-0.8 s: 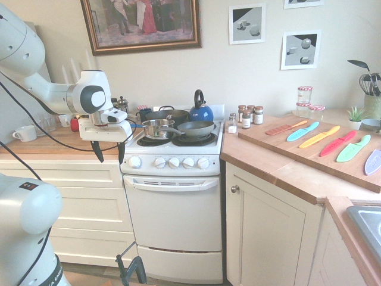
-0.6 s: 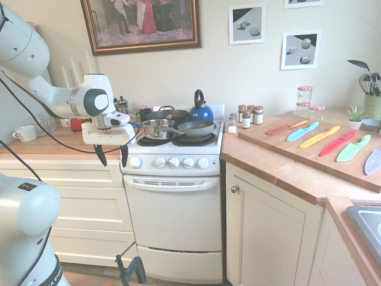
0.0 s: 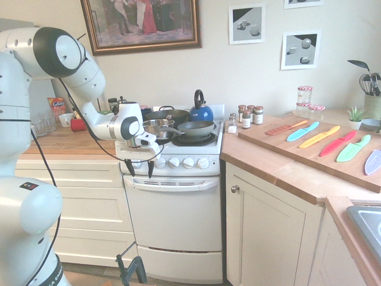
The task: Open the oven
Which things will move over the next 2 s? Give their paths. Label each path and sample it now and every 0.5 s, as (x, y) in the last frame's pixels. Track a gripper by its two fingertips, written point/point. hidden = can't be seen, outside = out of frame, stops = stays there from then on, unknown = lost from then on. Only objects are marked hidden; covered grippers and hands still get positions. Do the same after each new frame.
white oven door: (175, 213) (175, 213) (175, 213) (175, 214) (170, 224)
robot gripper: (133, 176)/(150, 178) (147, 180)/(163, 181) (155, 182)/(171, 183) (158, 190)/(174, 191) (157, 219)/(175, 220)

